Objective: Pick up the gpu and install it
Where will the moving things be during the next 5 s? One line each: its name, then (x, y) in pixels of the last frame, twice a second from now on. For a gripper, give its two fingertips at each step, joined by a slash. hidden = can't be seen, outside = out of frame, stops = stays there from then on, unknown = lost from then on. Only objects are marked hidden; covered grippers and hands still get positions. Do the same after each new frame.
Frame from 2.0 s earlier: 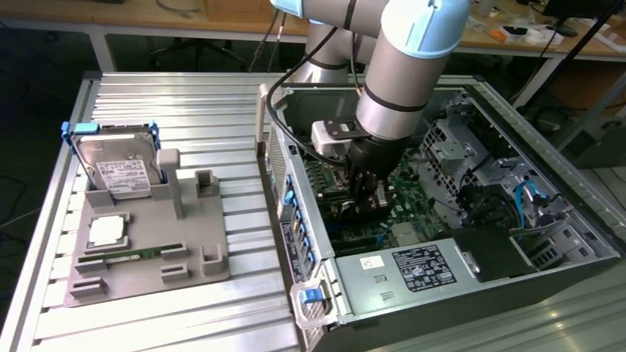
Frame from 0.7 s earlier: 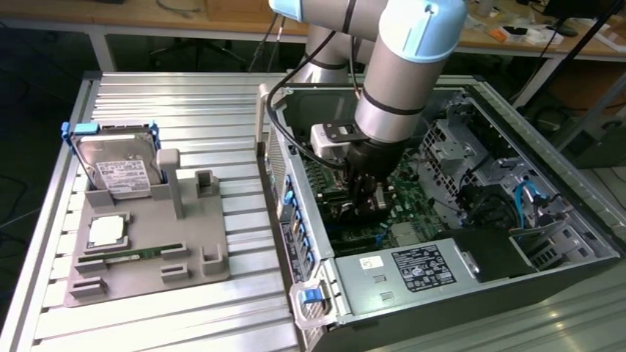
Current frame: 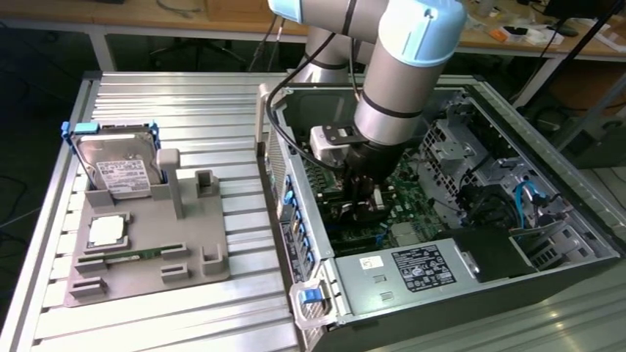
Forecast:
gripper: (346, 203)/(353, 221) (345, 200)/(355, 223) (348, 193)/(358, 217) (351, 187)/(360, 211) (351, 187)/(360, 210) (352, 193)/(358, 206) (354, 198)/(355, 200) stops

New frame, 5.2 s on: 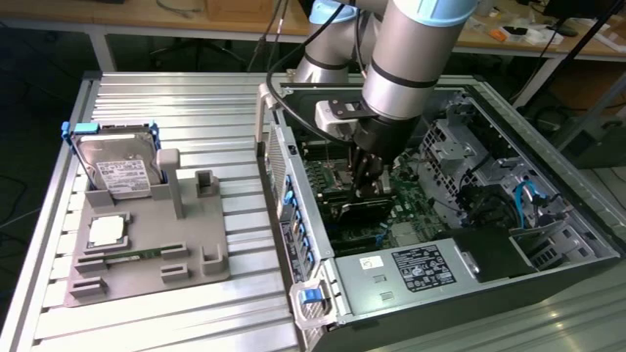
gripper: (354, 198)/(355, 198) (351, 197)/(351, 198) (349, 194)/(349, 195) (348, 190)/(348, 190) (347, 189)/(347, 189) (347, 189)/(347, 189) (344, 188)/(344, 188) (339, 188)/(339, 188) (336, 188)/(336, 188) (329, 189)/(329, 189) (323, 189)/(323, 189)

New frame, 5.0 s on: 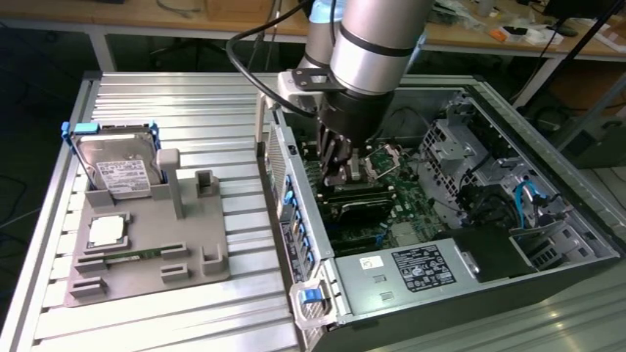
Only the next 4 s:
gripper: (323, 189)/(323, 189) (317, 189)/(317, 190) (314, 191)/(314, 191) (312, 192)/(312, 192) (311, 193)/(311, 193) (311, 193)/(311, 193) (312, 191)/(312, 191) (321, 190)/(321, 190) (327, 190)/(327, 190)

